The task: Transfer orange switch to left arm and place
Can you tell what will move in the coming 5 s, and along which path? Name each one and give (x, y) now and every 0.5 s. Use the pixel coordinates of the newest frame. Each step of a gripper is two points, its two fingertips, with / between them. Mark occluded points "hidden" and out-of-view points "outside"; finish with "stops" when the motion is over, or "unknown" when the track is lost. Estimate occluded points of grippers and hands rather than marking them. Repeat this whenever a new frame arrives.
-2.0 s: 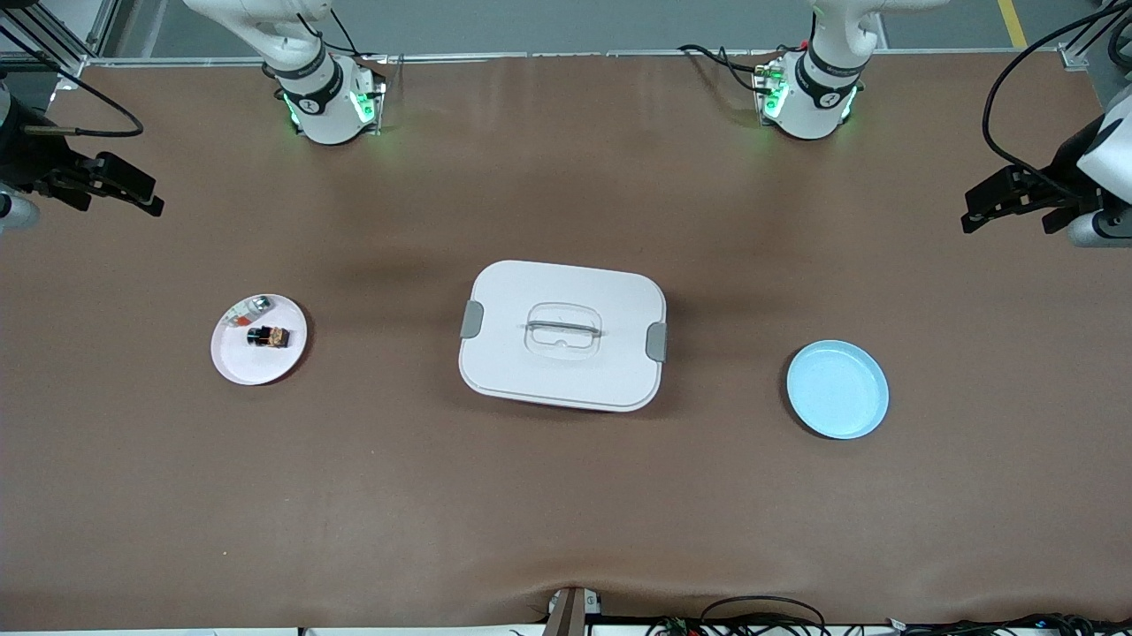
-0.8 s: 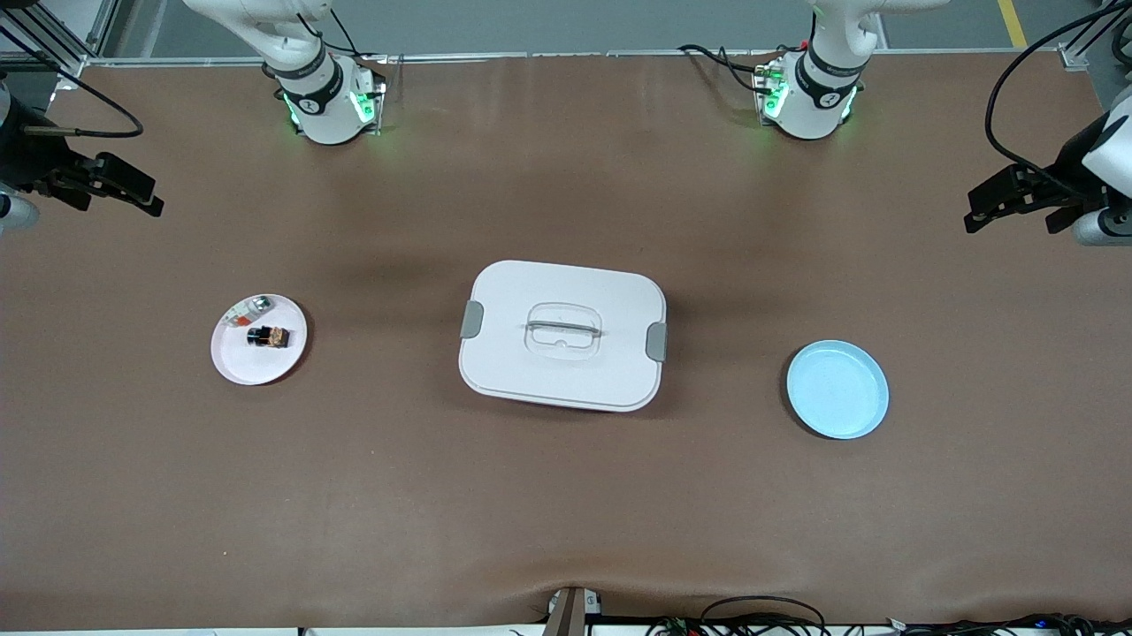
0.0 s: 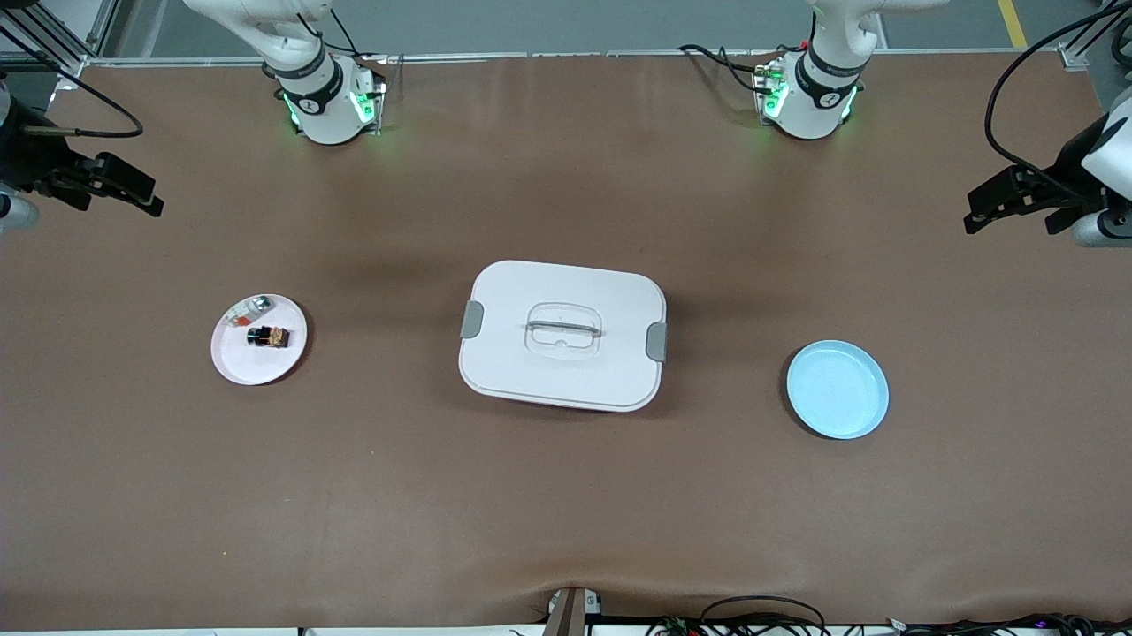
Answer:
robot's right gripper: (91, 205)/(158, 210) (92, 202)/(159, 208) (117, 223)/(179, 229) (144, 254)/(200, 261) (154, 281)/(207, 290) (185, 309)/(235, 317) (200, 324)/(248, 330) (232, 335)/(278, 339) (240, 340)/(285, 342) stops

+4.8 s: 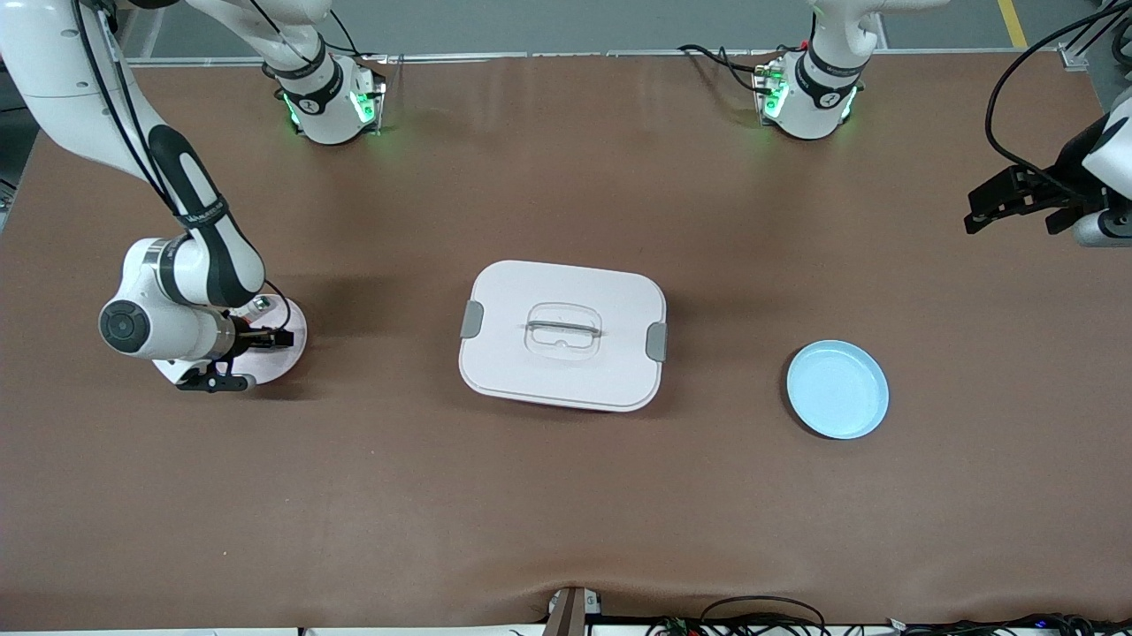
black and orange switch: (267, 336) (267, 336) (267, 335) (267, 331) (285, 321) (338, 312) (392, 304) (445, 301) (499, 308) (552, 316) (579, 318)
robot's left gripper: (970, 228)/(1045, 228) (970, 228)/(1045, 228) (970, 228)/(1045, 228) (967, 228)/(1042, 228) (944, 214)/(1012, 223) (879, 191)/(932, 214) (794, 204)/(841, 233) (694, 238)/(741, 268) (614, 266)/(662, 285) (577, 292)/(624, 304) (563, 292)/(611, 304)
robot's right gripper: (243, 339)/(287, 340) (244, 337)/(287, 337) (248, 334)/(280, 334) (249, 325)/(281, 328) (268, 307)/(299, 318) (308, 292)/(336, 312) (382, 280)/(407, 310) (436, 272)/(455, 309) (509, 273)/(521, 317) (562, 284)/(566, 332) (601, 285)/(601, 334)

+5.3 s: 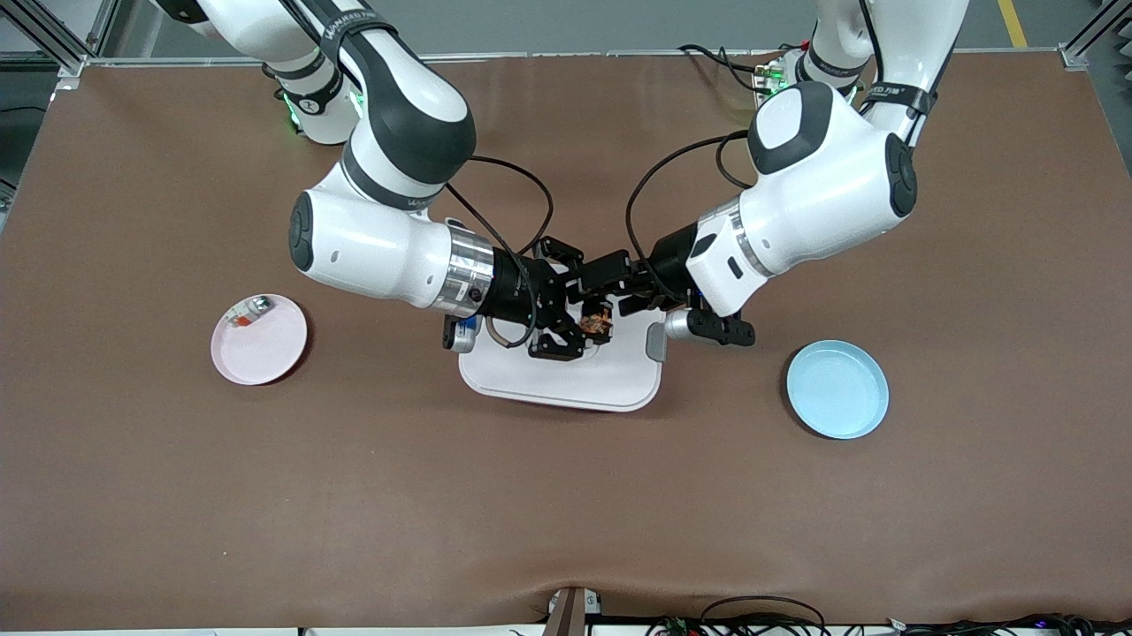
black and orange switch: (596, 320) (597, 313) (598, 307) (598, 307) (607, 310) (652, 311) (742, 299) (831, 300) (872, 314) (879, 334) (871, 347)
robot's left gripper: (569, 297)/(616, 308) (580, 308)/(626, 318) (585, 313)/(617, 321) (590, 317)/(608, 321) (596, 320)/(613, 324) (639, 322)/(657, 327) (721, 304)/(742, 307) (831, 316)/(852, 310) (883, 326)/(893, 308) (889, 356)/(892, 335) (884, 382)/(885, 363)
robot's right gripper: (607, 288)/(607, 337) (617, 279)/(618, 328) (620, 277)/(622, 326) (623, 278)/(625, 328) (623, 274)/(624, 338) (597, 287)/(601, 349) (496, 283)/(519, 340) (387, 271)/(429, 311) (286, 279)/(337, 301) (203, 282)/(262, 282) (168, 264)/(231, 260)

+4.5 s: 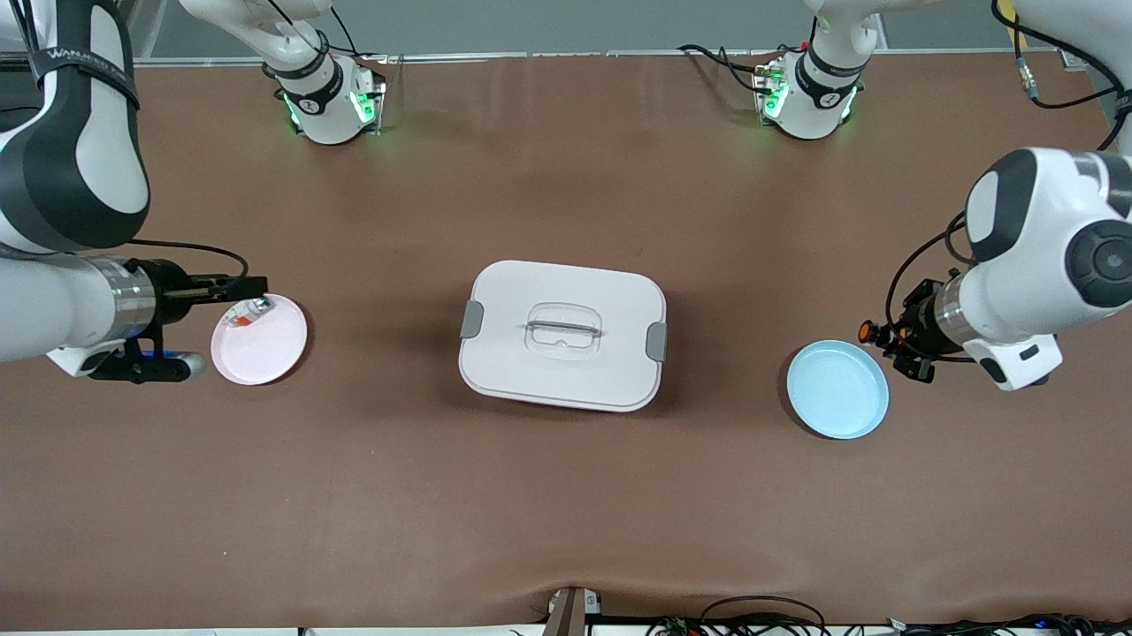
black and orange switch: (879, 334) (871, 347) (863, 360) (856, 370) (852, 378) stops
robot's left gripper: (890, 354)/(894, 333) (885, 381)/(885, 362) (874, 382)/(874, 364) (868, 384)/(869, 367) (860, 392)/(861, 375) (857, 396)/(858, 380) (857, 402)/(858, 372) (861, 416)/(862, 369) (868, 419)/(868, 373) (860, 415)/(879, 374) (843, 387)/(886, 369)
robot's right gripper: (207, 282)/(266, 283) (169, 265)/(232, 261) (138, 251)/(205, 244) (132, 251)/(199, 245) (94, 248)/(162, 244) (79, 238)/(149, 233) (94, 238)/(165, 239) (108, 233)/(178, 236) stops

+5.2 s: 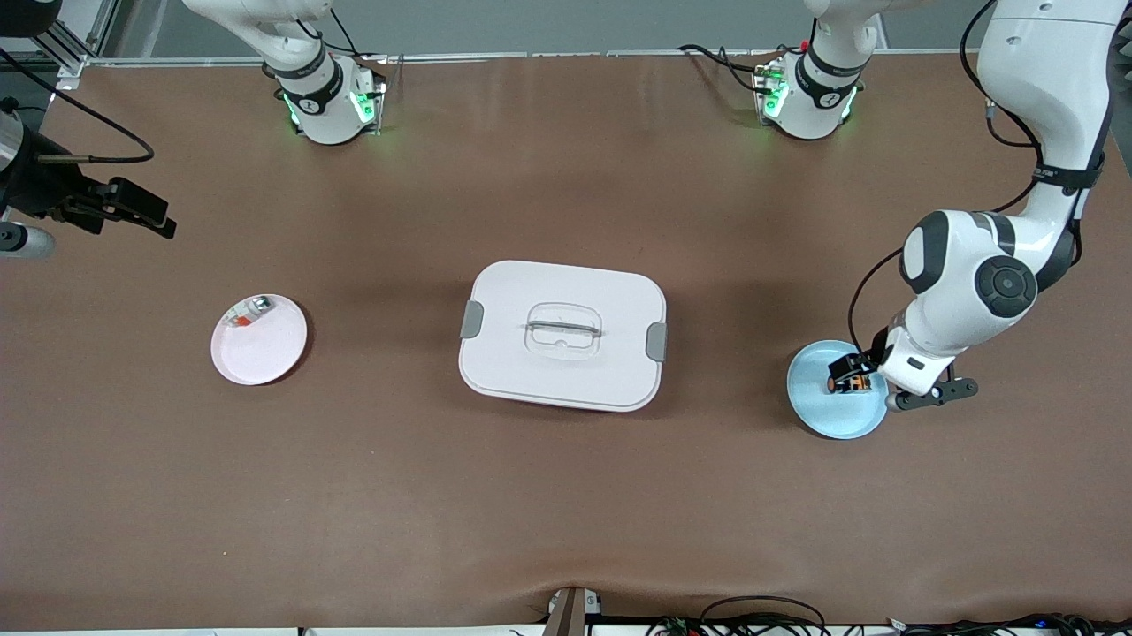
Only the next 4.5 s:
robot's left gripper: (837, 378)/(883, 368) (848, 372)/(899, 366) (890, 355)/(948, 348) (942, 319)/(1009, 309) (959, 307)/(1031, 296) (977, 288)/(1050, 277) (985, 272)/(1060, 262) (988, 257)/(1065, 247) (968, 259)/(1044, 254) (965, 258)/(1040, 254)

